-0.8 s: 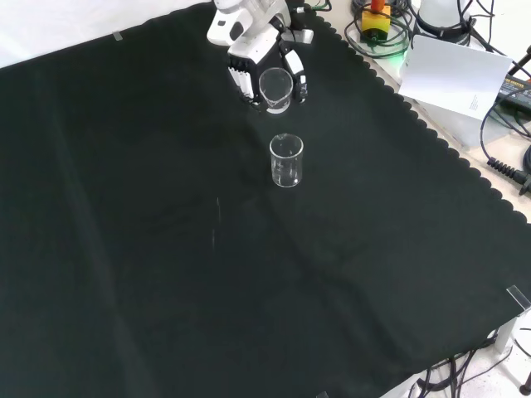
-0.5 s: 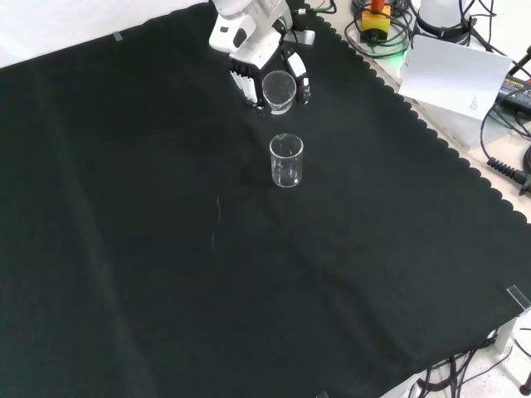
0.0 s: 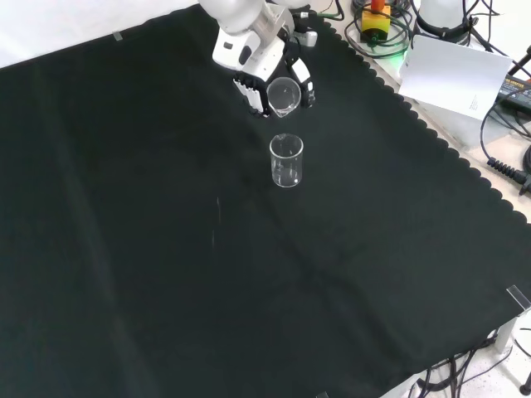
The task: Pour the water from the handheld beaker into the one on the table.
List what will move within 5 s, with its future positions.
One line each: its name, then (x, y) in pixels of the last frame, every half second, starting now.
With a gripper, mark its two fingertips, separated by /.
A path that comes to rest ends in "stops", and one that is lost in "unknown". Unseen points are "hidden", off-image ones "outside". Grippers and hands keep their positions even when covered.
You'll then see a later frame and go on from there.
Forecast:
clear glass beaker: (284, 97) (287, 102) (291, 107) (291, 109) (291, 110) stops
robot gripper: (265, 114)/(308, 105) (268, 121)/(311, 107) (271, 127)/(314, 109) (271, 130)/(314, 111) (272, 133)/(314, 112) (271, 133)/(314, 112) (271, 132)/(314, 110) (272, 133)/(315, 111) stops

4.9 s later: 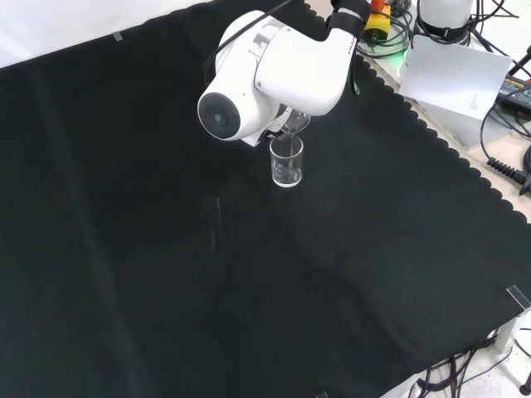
clear glass beaker: (293, 113) (292, 113) (292, 113) (291, 112) (290, 113) (290, 114) (290, 114) hidden (291, 111) (290, 108) (285, 102)
robot gripper: (274, 136)/(316, 111) (273, 136)/(315, 111) (272, 136)/(314, 110) (271, 136)/(314, 110) (271, 137)/(314, 110) (271, 137)/(313, 110) (271, 138)/(313, 111) (272, 138)/(314, 111) (272, 134)/(314, 110) (270, 130)/(312, 110) (265, 123)/(308, 105)

